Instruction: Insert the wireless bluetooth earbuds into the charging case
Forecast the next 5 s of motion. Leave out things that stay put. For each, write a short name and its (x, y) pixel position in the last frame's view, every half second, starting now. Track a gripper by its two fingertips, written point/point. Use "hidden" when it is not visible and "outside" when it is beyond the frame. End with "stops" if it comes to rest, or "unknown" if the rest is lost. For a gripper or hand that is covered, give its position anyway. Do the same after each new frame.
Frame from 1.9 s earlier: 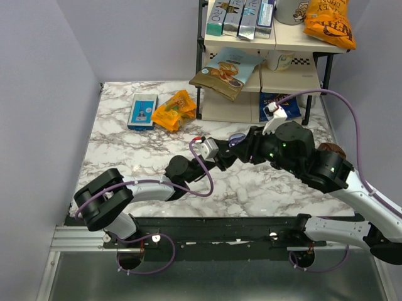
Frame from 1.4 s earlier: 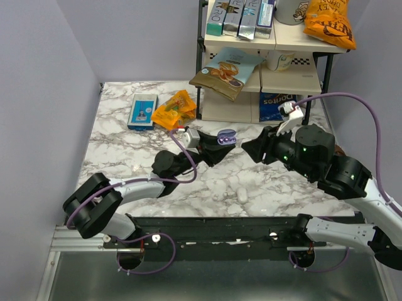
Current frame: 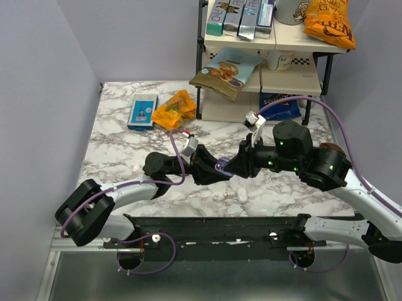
robot's right gripper: (224, 168)/(227, 165) (223, 168)/(226, 165) (223, 166)/(225, 165) (224, 164)/(224, 164) (226, 163)/(227, 163) (226, 161)/(229, 159) (221, 161)/(224, 158) (219, 161)/(222, 159) (225, 159)/(228, 155) (226, 158)/(227, 156) (225, 159)/(225, 159)

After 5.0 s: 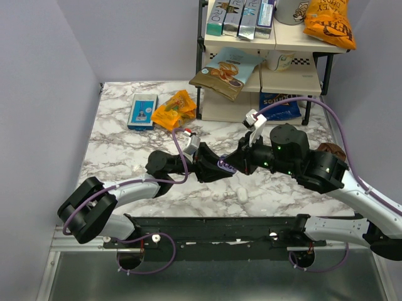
lavender charging case: (227, 164) (227, 162) (228, 162) (228, 162) (228, 160) (226, 158) (226, 158) (226, 159) (227, 158) (230, 154) (233, 147)
first purple earbud: (222, 164) (222, 162) hidden hidden (222, 160) (221, 159) (221, 160) (221, 161) (222, 160) (225, 155) (228, 148)
robot's left gripper: (233, 166)/(233, 173) (234, 165)/(233, 172) (234, 165)/(233, 172) (235, 165)/(234, 172) (235, 163)/(234, 170) (233, 159)/(233, 166) (233, 160)/(233, 168) (234, 159)/(235, 168) (234, 158)/(235, 167) (237, 154)/(238, 162) (239, 149)/(241, 157)
robot's right gripper: (225, 159)/(225, 159) (222, 161)/(222, 160) (221, 162)/(222, 161) (221, 163)/(224, 159) (226, 159)/(230, 156) (227, 160)/(230, 158) (225, 160)/(229, 158) (225, 161)/(229, 159) (227, 159)/(228, 158) (230, 154)/(231, 153) (232, 149)/(233, 148)

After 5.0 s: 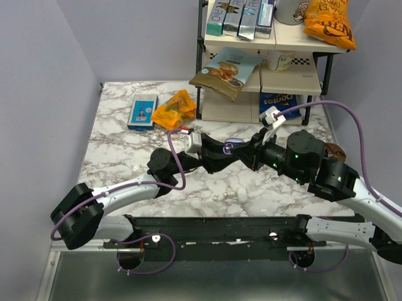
lavender charging case: (234, 146) (237, 141) (240, 140) (240, 140) (240, 139) (239, 139) (239, 138) (239, 137) (237, 134) (239, 137) (241, 138)
first purple earbud: (228, 148) (232, 142) (235, 139) (236, 139) (236, 140) (236, 140) (237, 143) (237, 146) (236, 142) (238, 140) (238, 139)
robot's left gripper: (240, 148)/(241, 156) (244, 143)/(245, 151) (246, 142)/(247, 149) (246, 141)/(248, 148) (245, 140)/(247, 147) (245, 139)/(246, 146) (244, 140)/(246, 146) (245, 139)/(246, 146) (243, 137)/(245, 144) (245, 140)/(246, 147) (246, 141)/(248, 147)
robot's right gripper: (232, 148)/(233, 147) (234, 142)/(235, 141) (237, 140)/(238, 139) (239, 140)/(240, 139) (239, 141)/(241, 140) (238, 143)/(240, 142) (239, 145)/(240, 144) (239, 146)/(241, 144) (240, 140)/(241, 139) stops

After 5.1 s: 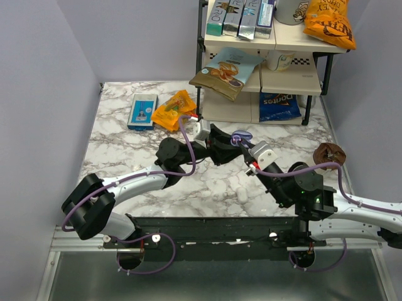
lavender charging case: (241, 139) (242, 139) (241, 140) (241, 140) (241, 140) (241, 140) (242, 141) (243, 143) (243, 145) stops
first purple earbud: (237, 139) (237, 140) (237, 141) (237, 141) (237, 142) (237, 142) (238, 143) (238, 146) (238, 147) stops
robot's left gripper: (246, 141)/(248, 148) (247, 142)/(248, 149) (246, 142)/(248, 149) (246, 142)/(248, 149) (246, 142)/(248, 149) (246, 142)/(248, 149) (246, 142)/(248, 149) (246, 142)/(247, 149) (249, 148)/(250, 156) stops

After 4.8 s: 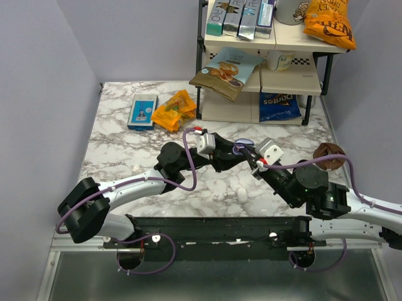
lavender charging case: (243, 147) (243, 148) (243, 149) (243, 150) (243, 150) (243, 151) (243, 151) (242, 148) (240, 148) (239, 149) (240, 155)
first purple earbud: (239, 149) (238, 150) (238, 151) (238, 152) (238, 152) (238, 152) (238, 153) (237, 151) (235, 151) (235, 151) (235, 157)
robot's right gripper: (241, 146)/(243, 145) (240, 148)/(241, 147) (239, 150)/(240, 149) (239, 151)/(240, 149) (238, 152)/(241, 149) (239, 153)/(242, 150) (239, 154)/(243, 150) (241, 161)/(245, 155) (247, 147)/(252, 142) (237, 148)/(242, 142) (246, 141)/(247, 141)

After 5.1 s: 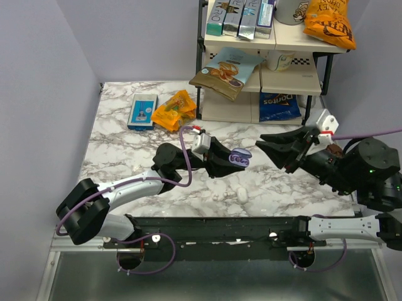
robot's right gripper: (254, 141)/(258, 136) (228, 167)/(231, 162) (230, 160)/(236, 151) (232, 156)/(237, 149) (232, 155)/(236, 149) (233, 153)/(235, 151) (233, 156)/(234, 155) (230, 161)/(237, 152) (239, 155)/(246, 147) (227, 161)/(232, 154) (229, 158)/(234, 152)

